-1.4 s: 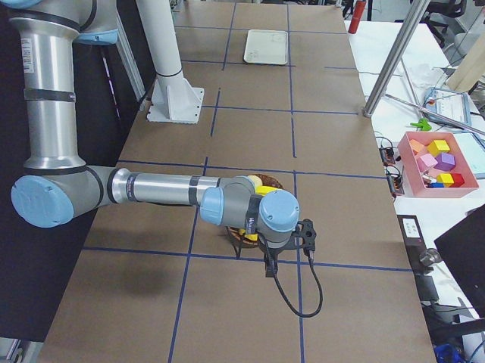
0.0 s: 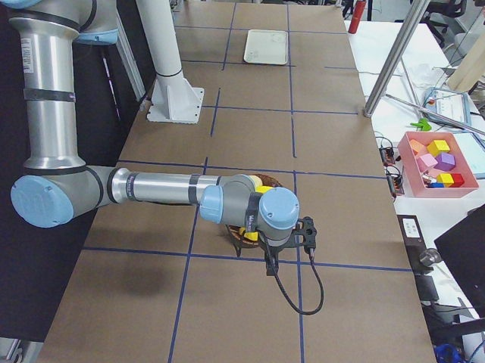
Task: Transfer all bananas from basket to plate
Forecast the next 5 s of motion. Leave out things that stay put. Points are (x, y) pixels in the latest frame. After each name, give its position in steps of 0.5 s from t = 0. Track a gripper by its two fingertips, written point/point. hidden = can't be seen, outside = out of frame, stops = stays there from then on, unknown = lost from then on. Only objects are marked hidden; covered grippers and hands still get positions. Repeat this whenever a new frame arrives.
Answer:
robot's right gripper: (269, 237)/(270, 266) (269, 236)/(271, 266) (270, 232)/(272, 261) (281, 221)/(285, 250) (273, 202)/(275, 228) (249, 193)/(250, 218) (240, 196)/(240, 220) (242, 204)/(241, 226) (247, 208)/(247, 223) stops

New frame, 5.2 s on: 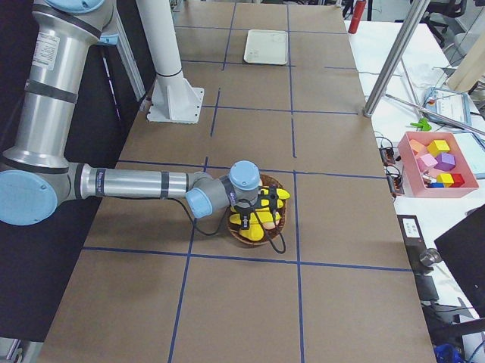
yellow banana: (255, 217) (254, 218) (254, 218) (252, 218) (251, 217) (249, 216) (260, 181) (273, 142) (284, 105) (276, 92) (267, 79)
robot's left gripper: outside outside outside outside outside outside outside outside outside/(285, 2) (287, 23)/(291, 23) (285, 41)/(291, 37)
robot's right gripper: (245, 210)/(245, 225) (244, 211)/(244, 226) (244, 215)/(244, 225) (246, 213)/(246, 221) (242, 212)/(242, 221) (237, 214)/(238, 224) (256, 186)/(258, 196) (279, 128)/(280, 137) (274, 101)/(274, 109) (260, 74)/(260, 81) (251, 63)/(251, 70)

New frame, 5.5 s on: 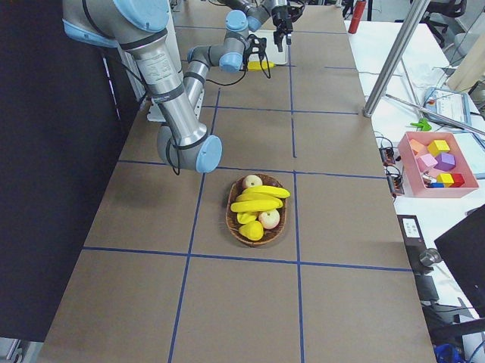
yellow banana: (258, 66) (258, 64) (258, 64) (258, 64) (261, 64) (266, 63) (271, 62) (271, 52) (270, 39) (269, 32) (269, 34)
robot's left gripper: (280, 53)/(288, 46) (272, 62)/(279, 55) (264, 67)/(269, 61) (262, 68)/(266, 63) (262, 68)/(264, 65) (262, 68)/(264, 65) (277, 65)/(279, 64) (284, 52)/(286, 52) (278, 35)/(279, 37) (271, 32)/(272, 34) (272, 32)/(273, 34)
robot's right gripper: (246, 63)/(245, 70) (246, 62)/(245, 69) (246, 62)/(245, 68) (246, 62)/(245, 69) (246, 62)/(246, 69) (248, 54)/(246, 71) (244, 49)/(243, 68) (252, 63)/(251, 81) (260, 87)/(261, 104) (261, 94)/(263, 110) (261, 94)/(263, 110)

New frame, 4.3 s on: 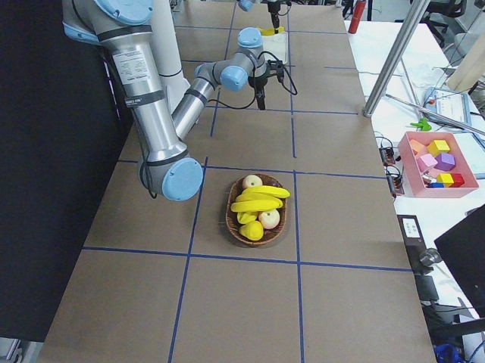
robot's right gripper: (261, 93)/(263, 109) (261, 94)/(263, 110) (262, 94)/(263, 110) (265, 96)/(266, 113) (266, 106)/(269, 122) (263, 127)/(266, 145) (251, 154)/(255, 175) (248, 177)/(251, 199) (246, 186)/(248, 209) (244, 191)/(245, 213) (244, 194)/(245, 213)

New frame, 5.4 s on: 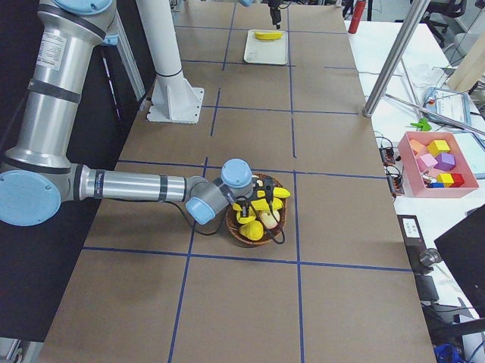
yellow banana: (258, 205) (259, 195) (261, 184) (267, 160) (277, 117) (271, 92) (261, 73) (259, 71) stops
robot's left gripper: (274, 26)/(277, 30) (274, 26)/(277, 30) (273, 25)/(277, 29) (273, 26)/(277, 30) (275, 31)/(280, 34) (275, 41)/(281, 41) (263, 55)/(269, 50) (260, 69)/(266, 64) (260, 75)/(265, 70) stops
robot's right gripper: (246, 200)/(247, 209) (247, 198)/(248, 207) (243, 191)/(245, 201) (255, 157)/(257, 166) (267, 111)/(268, 119) (252, 77)/(253, 85) (248, 71)/(249, 78) (245, 69)/(246, 76) (243, 67)/(244, 75) (243, 68)/(244, 75) (243, 60)/(244, 78)

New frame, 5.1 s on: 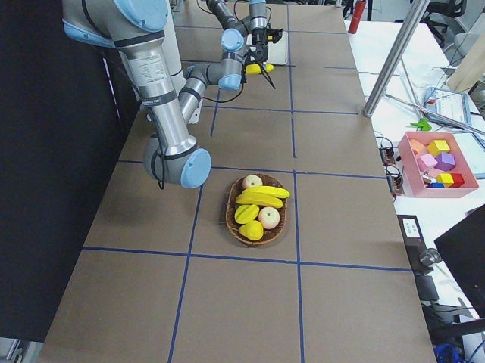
yellow banana: (258, 69) (262, 54) (267, 39) (267, 35) (266, 35) (266, 39) stops
robot's left gripper: (262, 74)/(264, 72) (277, 55)/(279, 54) (273, 38)/(274, 39) (270, 34)/(272, 37) (271, 36)/(273, 39) (273, 35)/(275, 41) (273, 32)/(276, 40) (273, 33)/(276, 39) (274, 37)/(278, 43) stops
robot's right gripper: (243, 60)/(245, 78) (253, 70)/(253, 88) (263, 94)/(268, 109) (269, 109)/(274, 125) (272, 111)/(276, 127) (273, 111)/(278, 128) (274, 119)/(279, 137) (261, 150)/(266, 171) (253, 170)/(255, 191) (247, 178)/(249, 198) (246, 184)/(249, 203)

